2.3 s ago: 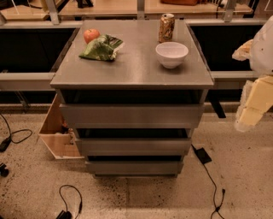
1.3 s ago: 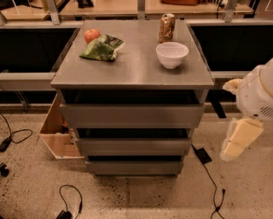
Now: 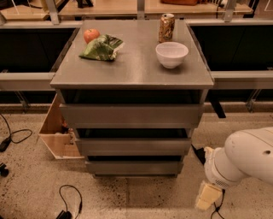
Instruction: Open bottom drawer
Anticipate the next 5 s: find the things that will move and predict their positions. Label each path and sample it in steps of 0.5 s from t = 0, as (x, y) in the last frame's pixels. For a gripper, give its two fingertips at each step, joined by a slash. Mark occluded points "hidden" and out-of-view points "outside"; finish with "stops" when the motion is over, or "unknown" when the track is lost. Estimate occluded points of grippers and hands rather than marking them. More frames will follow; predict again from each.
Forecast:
robot gripper: (206, 149)/(200, 207) (199, 153)/(193, 206) (193, 157)/(185, 205) (186, 156)/(181, 200) (183, 156)/(179, 197) (181, 157)/(177, 197) (175, 160)/(173, 199) (169, 163)/(168, 198) (165, 163)/(164, 196) (162, 161)/(160, 193) (161, 161)/(160, 185)

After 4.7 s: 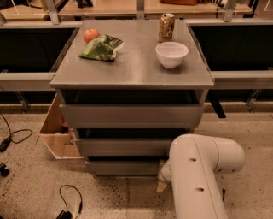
grey bottom drawer: (134, 165) (134, 165) (134, 167) (134, 168) (134, 170) (134, 173) stops
robot gripper: (162, 161)/(160, 191) (161, 161)/(160, 182) (163, 163)/(163, 181) (163, 165)/(163, 180) (164, 168)/(164, 179) (165, 172)/(164, 181) (165, 172)/(164, 180) (164, 171)/(163, 181) (164, 169)/(163, 186) (164, 166)/(162, 191) (163, 163)/(162, 197)

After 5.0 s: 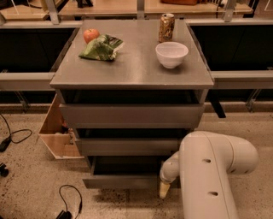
grey bottom drawer: (134, 173) (135, 173) (135, 177) (134, 181) (134, 183) (134, 185) (135, 186) (135, 187) stops
robot gripper: (163, 163)/(162, 197) (165, 171)/(163, 200) (167, 182)/(165, 200) (169, 191)/(167, 203) (169, 194)/(168, 207) (171, 199)/(171, 211) (172, 201)/(172, 214) (173, 204)/(173, 216) (174, 205)/(174, 217) stops

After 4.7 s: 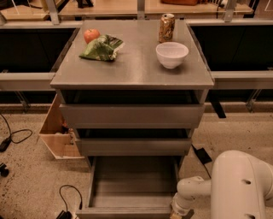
grey bottom drawer: (134, 188) (134, 188) (134, 188) (134, 188) (134, 188) (134, 189) (134, 192) (134, 195) stops

